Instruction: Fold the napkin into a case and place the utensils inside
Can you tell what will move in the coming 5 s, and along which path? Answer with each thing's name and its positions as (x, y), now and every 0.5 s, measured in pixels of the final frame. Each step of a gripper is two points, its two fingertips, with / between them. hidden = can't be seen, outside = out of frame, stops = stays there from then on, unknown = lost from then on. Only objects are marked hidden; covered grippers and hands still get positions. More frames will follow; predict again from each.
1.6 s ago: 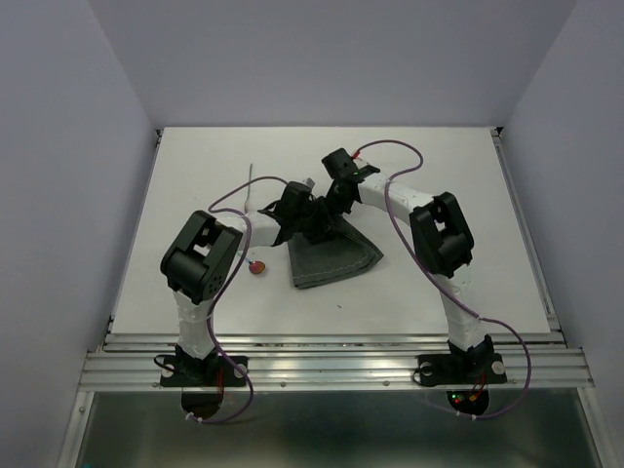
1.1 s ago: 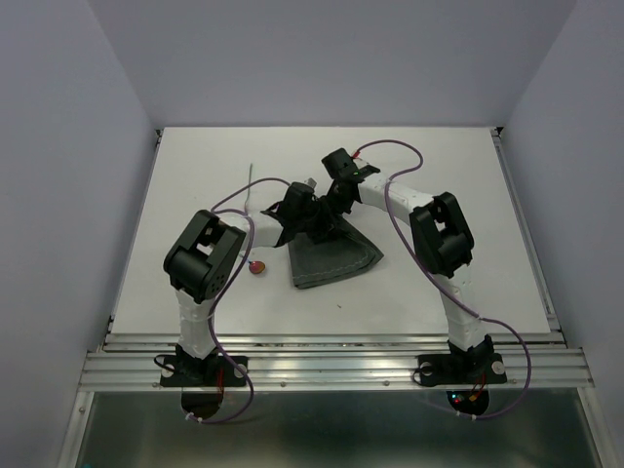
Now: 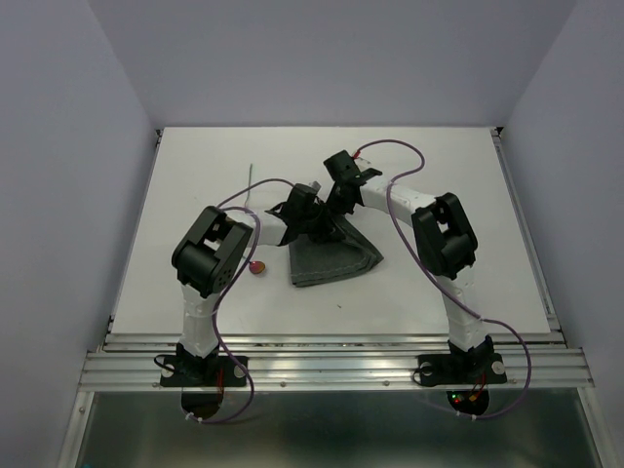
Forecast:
dark grey cloth napkin: (330, 249) (330, 249) (331, 248) (335, 245) (336, 241) (336, 241) (335, 241) (336, 238) (339, 233) (347, 238) (353, 241)
robot's left gripper: (343, 236)/(344, 236) (331, 234)/(333, 233) (309, 246)/(309, 246) (313, 244)/(313, 244) (313, 244)/(313, 244) (315, 244)/(315, 244) (314, 246)/(314, 246) (300, 240)/(303, 239) (293, 235)/(308, 231) (347, 242)/(373, 243) (360, 257)/(385, 256)
robot's right gripper: (334, 209)/(334, 209) (334, 209)/(334, 209) (336, 210)/(336, 211) (336, 202)/(336, 202) (323, 199)/(324, 199) (316, 205)/(317, 205) (317, 211)/(317, 211) (323, 207)/(323, 208) (358, 211)/(358, 211) (370, 215)/(370, 215) (374, 216)/(374, 216)

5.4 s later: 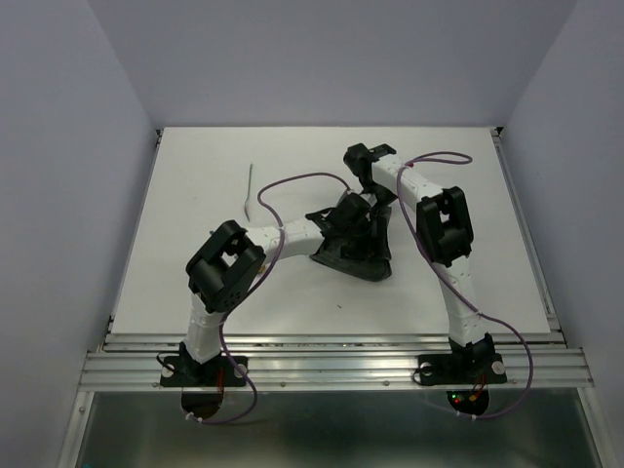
robot's left gripper: (366, 258)/(390, 257) (371, 263)/(389, 262) (380, 263)/(380, 263) (368, 255)/(368, 255) (358, 257)/(358, 257) (358, 266)/(358, 266) (358, 270)/(358, 270) (358, 272)/(358, 272) (361, 269)/(361, 269) stops
robot's right gripper: (377, 217)/(377, 217) (380, 218)/(380, 218) (380, 218)/(380, 218) (389, 220)/(389, 220) (390, 220)/(390, 220) (381, 216)/(390, 221) (370, 201)/(384, 210) (381, 209)/(395, 216) (376, 211)/(391, 215) (368, 217)/(384, 219) (366, 230)/(381, 232)

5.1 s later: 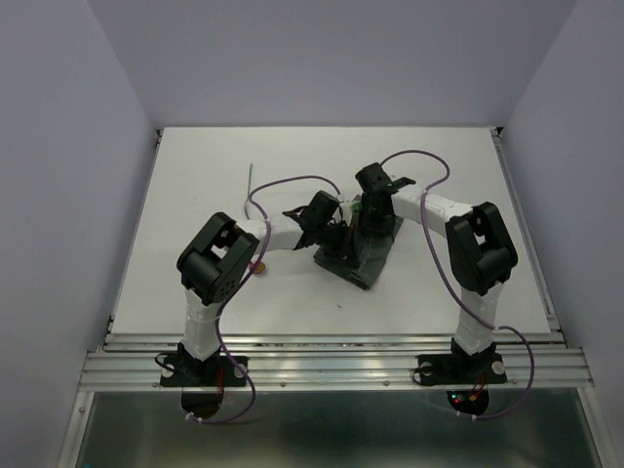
robot's left gripper: (358, 265)/(358, 265) (358, 265)/(358, 265) (344, 251)/(356, 253) (342, 249)/(342, 249) (342, 251)/(342, 251) (342, 252)/(342, 252) (340, 253)/(340, 253) (367, 254)/(367, 254) (369, 271)/(369, 271) stops
robot's right gripper: (365, 232)/(380, 234) (371, 235)/(371, 235) (372, 235)/(372, 235) (373, 234)/(373, 234) (381, 235)/(381, 235) (387, 236)/(387, 236) (386, 236)/(386, 236) (383, 236)/(383, 236) (381, 236)/(381, 236) (378, 221)/(392, 224) (416, 222)/(416, 222)

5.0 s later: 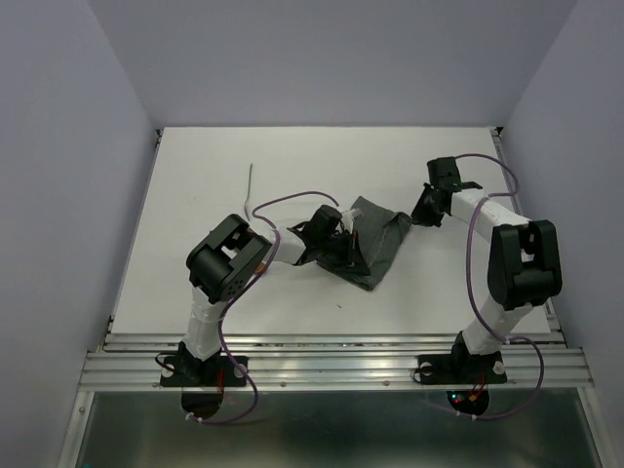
dark grey cloth napkin: (364, 244) (363, 244) (361, 243) (356, 245) (353, 247) (352, 247) (354, 247) (356, 252) stops
robot's left gripper: (369, 272)/(369, 272) (368, 272)/(368, 272) (368, 273)/(368, 273) (368, 274)/(368, 274) (365, 273)/(365, 273) (352, 232)/(357, 232) (340, 238)/(343, 238) (339, 256)/(342, 256) (354, 218)/(371, 216) (358, 223)/(369, 222) (364, 224)/(373, 222)
robot's right gripper: (416, 222)/(416, 222) (406, 223)/(406, 223) (399, 216)/(399, 216) (389, 217)/(389, 217) (379, 215)/(379, 215) (379, 214)/(379, 214) (379, 214)/(379, 214) (381, 220)/(381, 220) stops

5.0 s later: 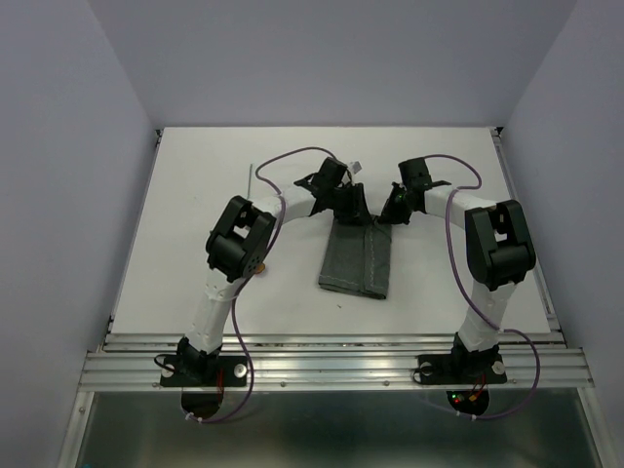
robot's left gripper: (364, 224)/(372, 222) (370, 225)/(373, 224) (372, 226)/(372, 226) (372, 226)/(372, 226) (362, 228)/(369, 227) (345, 218)/(345, 218) (341, 228)/(341, 228) stops
robot's right gripper: (380, 220)/(380, 220) (380, 220)/(380, 220) (379, 214)/(379, 214) (374, 218)/(374, 218) (375, 218)/(375, 218) (376, 218)/(376, 218) (377, 216)/(381, 217) (375, 211)/(381, 212) (365, 213)/(376, 214) (366, 224)/(377, 224) (368, 226)/(376, 225)

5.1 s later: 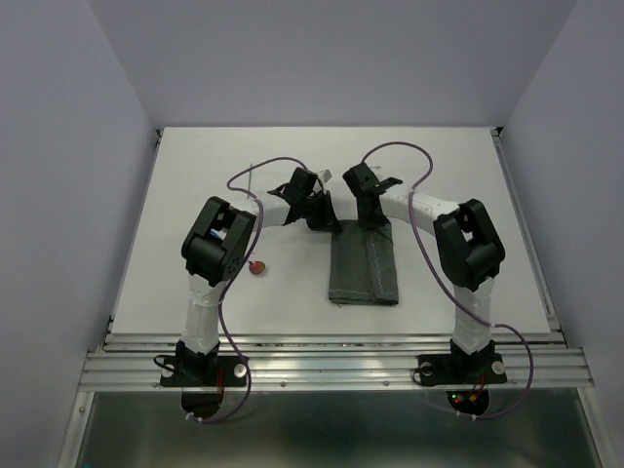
robot's left gripper: (341, 230)/(341, 230) (342, 232)/(342, 232) (342, 232)/(342, 232) (342, 232)/(342, 232) (341, 234)/(341, 234) (341, 236)/(341, 236) (355, 226)/(355, 226) (369, 226)/(369, 226) stops
robot's right gripper: (371, 225)/(375, 225) (375, 224)/(376, 224) (377, 220)/(378, 220) (370, 224)/(378, 223) (372, 204)/(384, 206) (393, 216)/(393, 216) (382, 222)/(382, 222) (378, 224)/(378, 224) (377, 224)/(377, 224) (382, 230)/(382, 230) (382, 267)/(382, 267)

